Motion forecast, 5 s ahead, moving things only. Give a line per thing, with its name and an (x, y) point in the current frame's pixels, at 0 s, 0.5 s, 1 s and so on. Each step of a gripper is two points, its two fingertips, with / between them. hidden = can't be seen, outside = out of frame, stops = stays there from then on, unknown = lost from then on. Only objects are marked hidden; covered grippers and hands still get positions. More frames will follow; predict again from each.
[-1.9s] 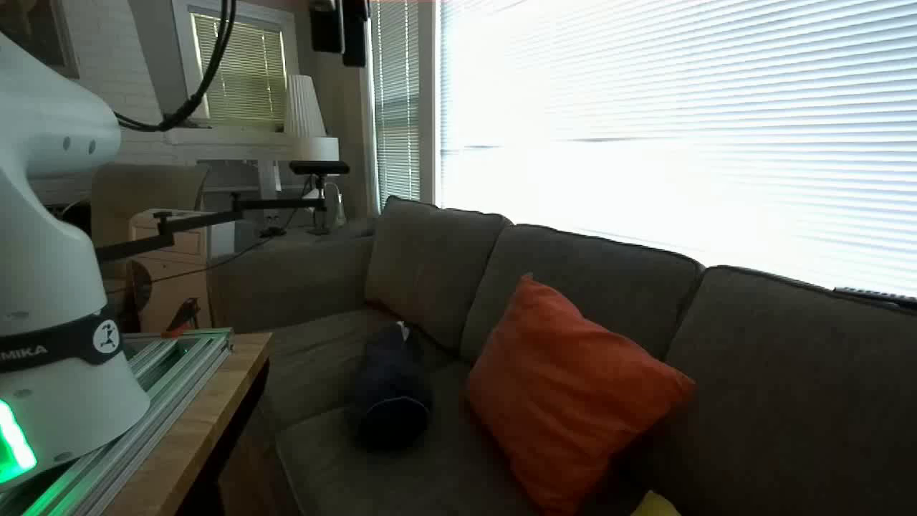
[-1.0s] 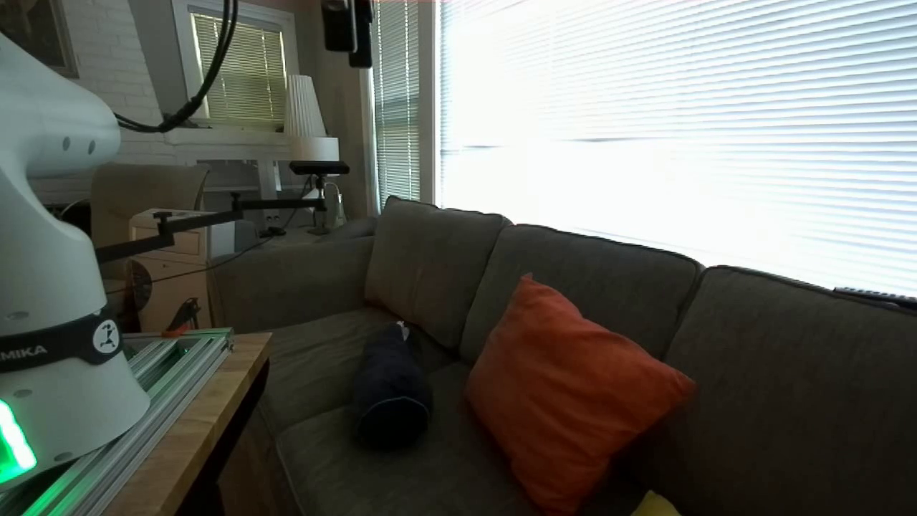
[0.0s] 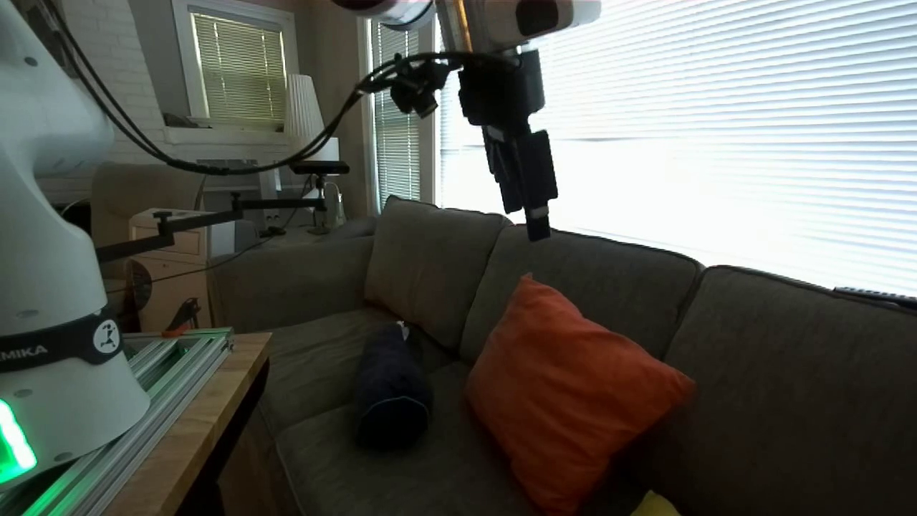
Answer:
gripper: (542, 235)/(517, 212) (531, 259)/(507, 233) (554, 300)/(526, 270) (627, 356)/(585, 322) (661, 354)/(613, 324) (660, 405)/(614, 367) outside/(628, 470) outside outside (669, 467)/(666, 464) (628, 394)/(623, 388)

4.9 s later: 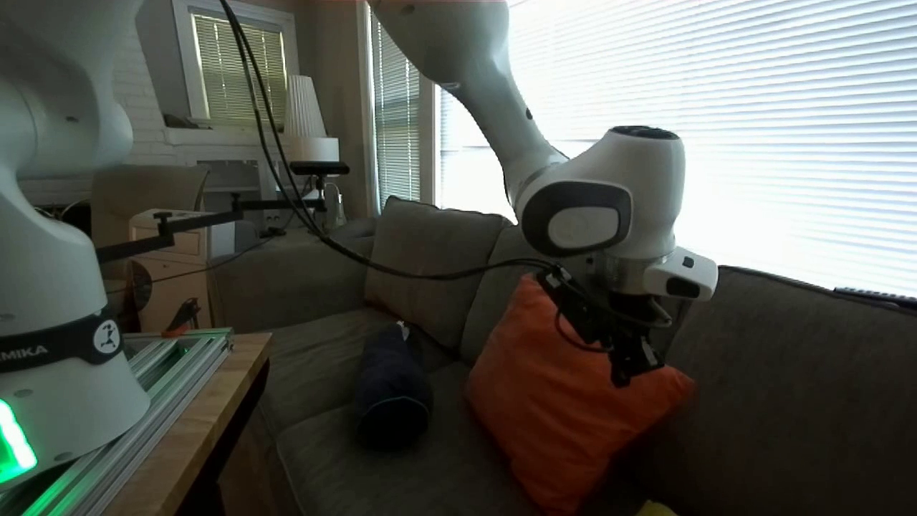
yellow pillow: (655, 513) (655, 513) hidden hidden hidden hidden hidden (623, 511) (577, 505) (515, 483) (495, 477)
gripper: (622, 385)/(620, 383) (696, 510)/(664, 475) outside outside outside outside (638, 469)/(636, 466) (579, 440)/(577, 437) (561, 396)/(558, 393) (533, 365)/(531, 363) (521, 360)/(519, 358)

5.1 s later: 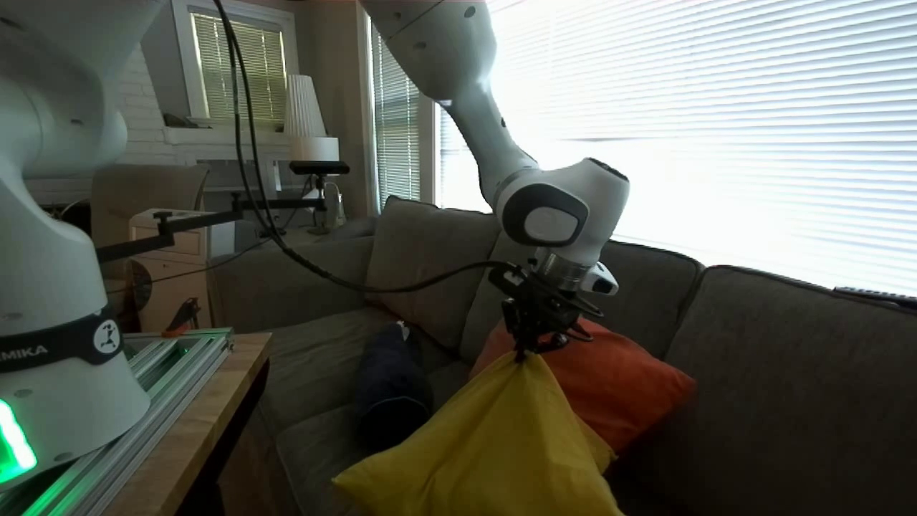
gripper: (519, 361)/(517, 359) (512, 362)/(509, 361) (532, 371)/(522, 364) (624, 348)/(587, 335) (669, 354)/(618, 341) (648, 391)/(607, 373) (648, 388)/(616, 373) (655, 372)/(609, 352) (631, 392)/(610, 383) (629, 392)/(627, 392) (684, 370)/(654, 363)

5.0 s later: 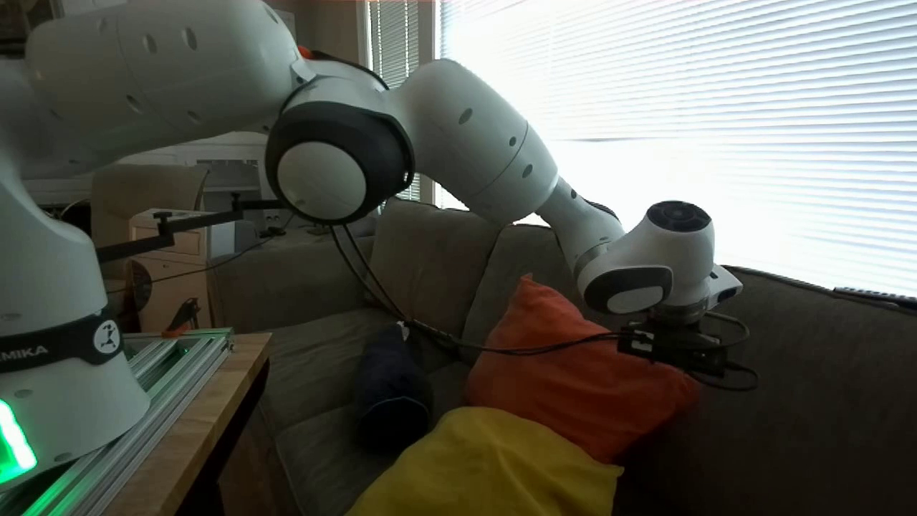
orange pillow: (566, 393) (566, 394) (566, 395) (566, 394) (573, 395) (647, 417) (750, 450) (798, 465) (726, 484) (627, 506) (625, 507)
gripper: (684, 370)/(654, 363) (674, 375)/(625, 361) (662, 393)/(623, 380) (662, 381)/(649, 377) (672, 381)/(670, 381) (756, 381)/(753, 381) outside outside outside outside/(836, 354) (702, 330)/(654, 304)

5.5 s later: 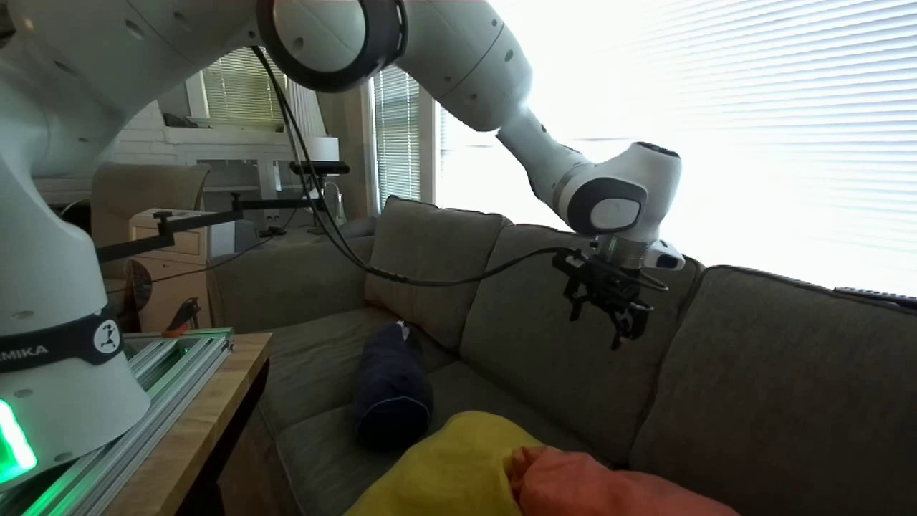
yellow pillow: (493, 496) (493, 496) (493, 496) (493, 496) (493, 496) (493, 496) (493, 496) (496, 491) (510, 468) (524, 445) (564, 391)
gripper: (615, 348)/(576, 323) (612, 351)/(574, 326) (573, 373)/(542, 345) (543, 398)/(512, 374) (556, 426)/(524, 403) (539, 447)/(509, 421) (521, 460)/(498, 438) (513, 457)/(505, 449) (516, 443)/(514, 442) (575, 367)/(574, 366) (601, 286)/(599, 285)

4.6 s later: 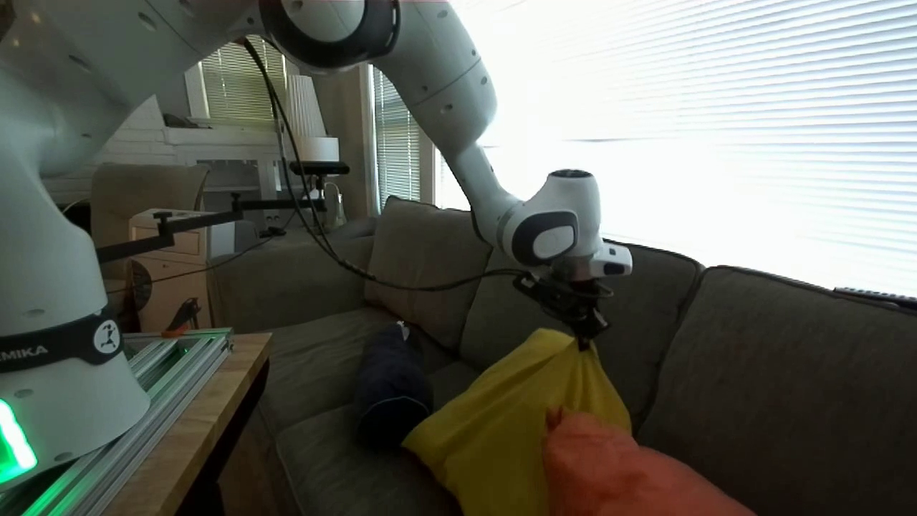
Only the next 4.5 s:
yellow pillow: (527, 440) (570, 381) (559, 364) (530, 364) (513, 362) (528, 368) (549, 374) (550, 368) (553, 364) (538, 388)
orange pillow: (636, 496) (627, 498) (613, 506) (605, 513) stops
gripper: (583, 350)/(581, 349) (604, 274)/(603, 274) (580, 264)/(578, 263) (541, 258)/(540, 257) (522, 261)/(521, 261) (559, 269)/(557, 270) (561, 284)/(559, 284) (572, 277)/(571, 277) (575, 268)/(573, 268) (582, 274)/(573, 271)

